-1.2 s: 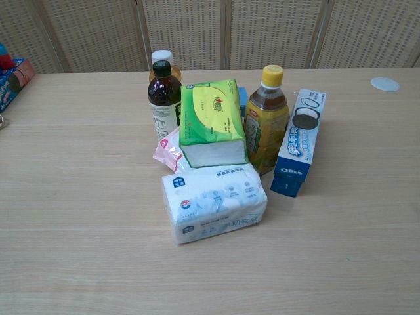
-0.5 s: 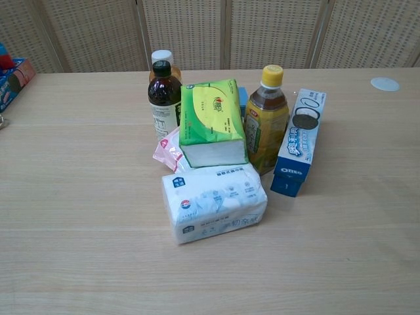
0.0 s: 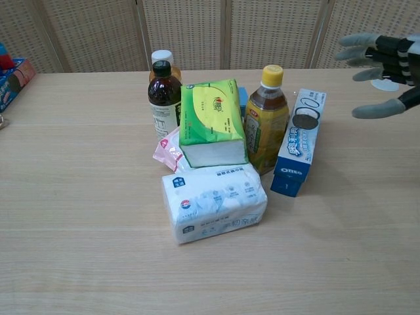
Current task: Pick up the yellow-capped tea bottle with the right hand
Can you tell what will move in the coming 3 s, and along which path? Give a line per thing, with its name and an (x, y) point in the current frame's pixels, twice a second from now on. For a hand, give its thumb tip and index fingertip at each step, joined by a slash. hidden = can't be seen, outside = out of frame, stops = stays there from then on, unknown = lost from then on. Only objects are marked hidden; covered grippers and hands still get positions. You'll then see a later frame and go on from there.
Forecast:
yellow-capped tea bottle: (266, 123) (266, 123) (266, 123) (265, 125) (267, 129) (272, 130) (279, 107)
right robot hand: (353, 113)/(339, 41) (301, 114)/(293, 49) (272, 110)/(267, 49) (254, 104)/(254, 54) (253, 97)/(258, 68) (258, 91)/(266, 68) (262, 57)/(269, 33)

